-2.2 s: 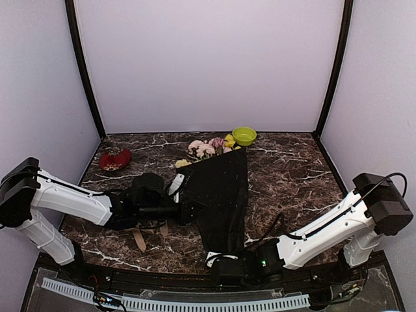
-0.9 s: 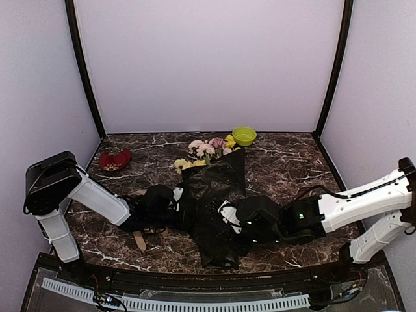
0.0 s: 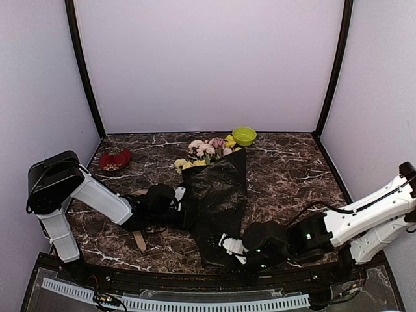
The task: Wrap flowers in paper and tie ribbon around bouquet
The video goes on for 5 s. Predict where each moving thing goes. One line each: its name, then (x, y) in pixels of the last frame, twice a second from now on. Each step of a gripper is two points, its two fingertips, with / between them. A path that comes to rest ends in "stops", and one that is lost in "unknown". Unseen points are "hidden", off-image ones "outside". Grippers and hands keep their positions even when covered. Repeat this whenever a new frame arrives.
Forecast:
beige ribbon: (143, 223) (143, 223) (143, 223) (143, 223) (143, 223) (143, 223) (144, 216) stops
robot's left gripper: (197, 218)/(197, 218) (197, 218)/(197, 218) (199, 216)/(199, 216) (198, 216)/(198, 216) (175, 196)/(186, 199) (197, 203)/(205, 210) (205, 239)/(212, 247) stops
robot's right gripper: (220, 273)/(221, 272) (231, 266)/(231, 266) (230, 260)/(230, 260) (223, 263)/(223, 263) (223, 264)/(223, 264) (221, 265)/(221, 265) (218, 267)/(219, 266) (214, 256)/(216, 253) (248, 229)/(262, 230) (234, 237)/(246, 241) (230, 240)/(236, 243)

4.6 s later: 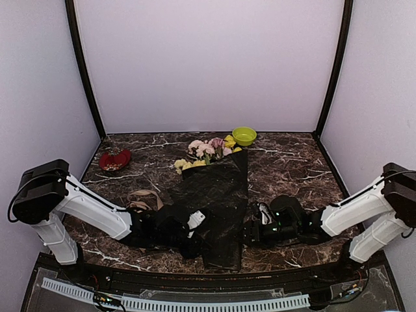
beige ribbon: (144, 214) (144, 214) (144, 214) (143, 218) (142, 221) (142, 224) (142, 226) (142, 227) (142, 228) stops
robot's left gripper: (204, 242)/(210, 249) (204, 242)/(210, 249) (201, 242)/(207, 249) (174, 215)/(187, 223) (157, 222)/(167, 226) (163, 225)/(174, 230) (173, 232)/(173, 232) (180, 234)/(187, 245) (177, 236)/(185, 253) (180, 233)/(184, 240) (183, 237)/(183, 237)
robot's right gripper: (232, 237)/(243, 241) (230, 240)/(235, 243) (231, 240)/(231, 240) (233, 239)/(233, 239) (233, 240)/(233, 240) (234, 240)/(234, 240) stops

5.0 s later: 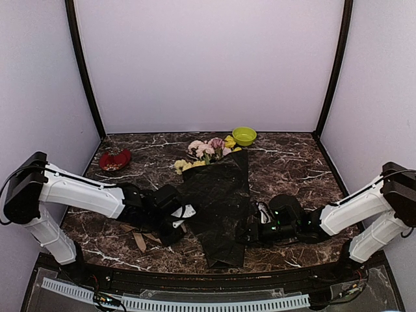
black wrapping paper: (218, 205) (209, 198) (207, 195) (207, 195) (207, 195) (207, 195) (206, 195) stops
beige ribbon: (144, 230) (169, 244) (169, 248) (176, 245) (184, 241) (188, 239) (186, 239) (185, 239) (185, 239) (185, 239) (186, 232)
robot's left gripper: (183, 237)/(183, 237) (211, 282)/(211, 282) (244, 277)/(244, 277) (255, 227)/(256, 239) (225, 230)/(226, 253) (202, 237)/(203, 261) (200, 238)/(202, 250) (201, 244)/(201, 244) (198, 246)/(198, 246) stops
robot's right gripper: (236, 238)/(236, 238) (225, 226)/(225, 226) (221, 221)/(221, 221) (222, 224)/(222, 224) (222, 226)/(222, 226) (222, 227)/(222, 227) (221, 226)/(221, 226) (224, 228)/(227, 229) (252, 240)/(262, 238) (245, 261)/(255, 254) (255, 232)/(255, 232)

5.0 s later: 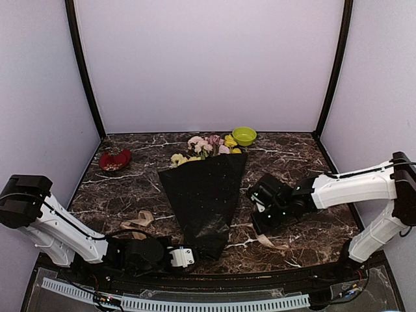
black wrapping paper: (205, 198) (205, 198) (207, 201) (208, 204) (209, 205) stops
beige ribbon: (186, 231) (237, 207) (224, 204) (209, 212) (199, 217) (199, 216) (200, 216) (201, 215) (205, 211) (207, 208) (207, 208)
robot's left gripper: (196, 246)/(196, 246) (195, 247)/(195, 247) (203, 252)/(203, 252) (205, 254)/(205, 254) (203, 240)/(210, 263) (149, 231)/(165, 238) (146, 231)/(161, 236) (155, 225)/(155, 225) (197, 208)/(197, 208) (209, 192)/(209, 192) (209, 190)/(209, 190)
robot's right gripper: (255, 226)/(255, 226) (302, 159)/(302, 159) (251, 144)/(251, 144) (188, 201)/(188, 201) (196, 211)/(196, 211) (197, 212)/(197, 212) (197, 212)/(197, 212) (197, 211)/(197, 211) (196, 202)/(196, 202) (193, 196)/(197, 197) (208, 191)/(213, 193)

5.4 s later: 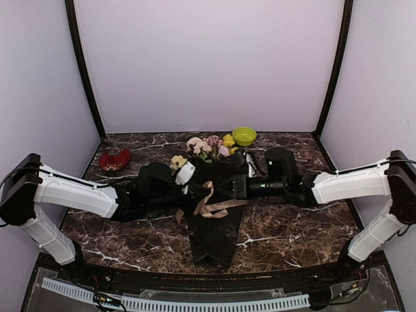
robot's left gripper: (210, 190)/(210, 190) (211, 190)/(211, 190) (210, 191)/(210, 191) (209, 191)/(209, 191) (211, 189)/(211, 189) (212, 189)/(212, 189) (209, 194)/(211, 196) (197, 183)/(205, 189) (197, 196)/(202, 200) (199, 196)/(205, 202) (202, 186)/(209, 193)
robot's right gripper: (217, 188)/(221, 189) (205, 198)/(208, 198) (202, 199)/(205, 199) (202, 198)/(206, 198) (212, 203)/(216, 203) (202, 201)/(208, 201) (208, 201)/(208, 201) (225, 213)/(225, 213) (225, 223)/(225, 223) (224, 224)/(224, 224) (229, 233)/(229, 233)

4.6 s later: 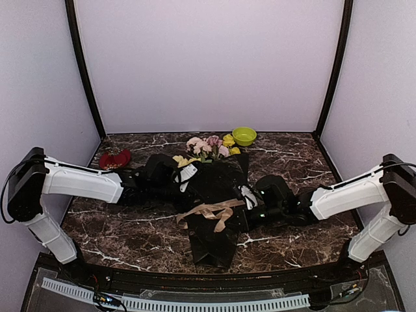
beige ribbon: (211, 212) (211, 213) (210, 214) (210, 209) (204, 197) (201, 201) (199, 206) (203, 209) (207, 213) stops
robot's left gripper: (199, 194)/(204, 201) (201, 191)/(207, 198) (196, 198)/(199, 202) (187, 188)/(187, 188) (181, 191)/(181, 191) (174, 183)/(174, 183) (158, 190)/(158, 190) (154, 191)/(161, 195) (204, 204)/(208, 218) (207, 213)/(207, 216) (209, 209)/(209, 209)
robot's right gripper: (225, 224)/(225, 224) (230, 237)/(230, 237) (232, 239)/(232, 239) (233, 223)/(233, 223) (222, 173)/(222, 173) (224, 191)/(224, 191) (220, 204)/(220, 204) (217, 207)/(217, 207) (218, 209)/(218, 209) (219, 212)/(219, 212) (223, 216)/(223, 216)

